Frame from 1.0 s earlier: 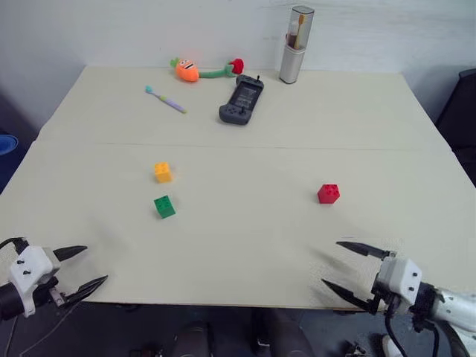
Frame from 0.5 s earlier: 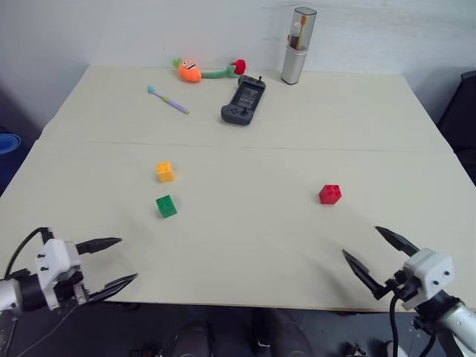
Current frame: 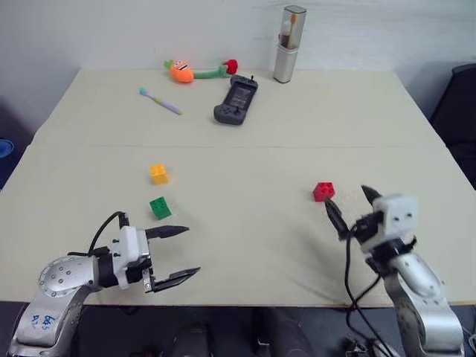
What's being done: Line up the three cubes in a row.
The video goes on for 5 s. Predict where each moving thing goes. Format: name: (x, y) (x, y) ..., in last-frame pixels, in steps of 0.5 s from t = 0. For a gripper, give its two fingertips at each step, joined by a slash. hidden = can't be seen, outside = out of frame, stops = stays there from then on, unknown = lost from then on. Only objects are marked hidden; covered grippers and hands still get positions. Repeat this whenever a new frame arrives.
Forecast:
red toy brick: (324, 192) (308, 205) (293, 219) (283, 231) stops
green toy brick: (161, 208) (161, 208) (162, 208) (164, 207) (164, 207) (166, 206) (192, 212) (218, 219) (243, 220) (242, 222) (241, 225)
left gripper: (190, 228)/(201, 268) (192, 226)/(204, 263) (194, 223)/(206, 259) (190, 224)/(203, 260) (135, 235)/(155, 264) (71, 227)/(101, 243) (136, 222)/(154, 239) (201, 218)/(208, 234) (244, 212)/(244, 230) (215, 212)/(218, 234) (185, 212)/(191, 239)
right gripper: (361, 185)/(326, 198) (326, 198)/(306, 212) (291, 210)/(285, 227) (274, 222)/(276, 239) (289, 190)/(289, 232) (304, 202)/(297, 242) (315, 206)/(305, 246) (327, 210)/(314, 250) (333, 211)/(318, 251) (329, 211)/(315, 251) (326, 211)/(311, 251)

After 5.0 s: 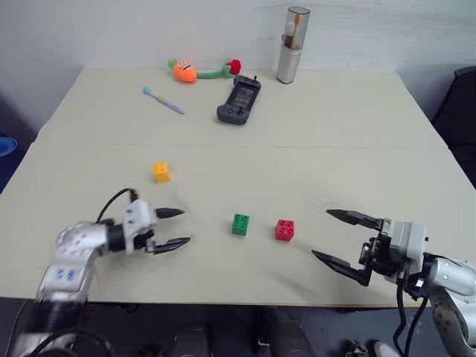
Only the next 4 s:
yellow toy brick: (162, 172) (165, 172) (168, 171) (172, 171) (182, 188) (193, 209) (203, 217) stops
left gripper: (185, 212)/(191, 239) (158, 204)/(178, 217) (154, 190)/(183, 192) (151, 176)/(188, 167) (174, 186)/(191, 187) (196, 200)/(199, 213) (193, 211)/(191, 232) (166, 218)/(164, 247) (139, 226)/(138, 263)
right gripper: (326, 211)/(311, 251) (319, 207)/(305, 245) (316, 205)/(301, 243) (312, 203)/(297, 240) (318, 205)/(303, 243) (324, 208)/(311, 246) (331, 211)/(318, 250) (338, 213)/(328, 253) (345, 214)/(338, 255)

